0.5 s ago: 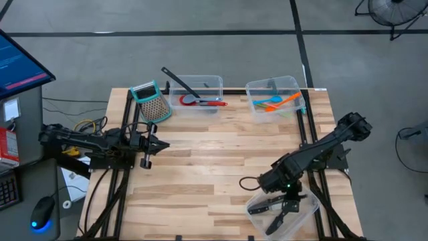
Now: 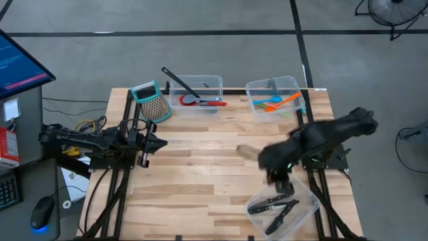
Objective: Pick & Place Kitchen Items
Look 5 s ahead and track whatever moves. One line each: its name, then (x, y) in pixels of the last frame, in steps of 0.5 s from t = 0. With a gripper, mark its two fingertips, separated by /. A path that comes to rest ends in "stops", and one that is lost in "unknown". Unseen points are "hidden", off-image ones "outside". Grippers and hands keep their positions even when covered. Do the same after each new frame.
robot's left gripper: (168, 143)/(168, 143) (168, 135)/(168, 135) (165, 128)/(165, 128) (166, 131)/(166, 131) (169, 133)/(169, 133) (170, 133)/(170, 133) (170, 133)/(170, 133) (166, 132)/(166, 132) (168, 138)/(168, 138) stops
robot's right gripper: (269, 186)/(269, 181) (273, 125)/(273, 125) (272, 130)/(272, 130) (279, 132)/(279, 132) (271, 139)/(271, 139) (270, 134)/(270, 134) stops

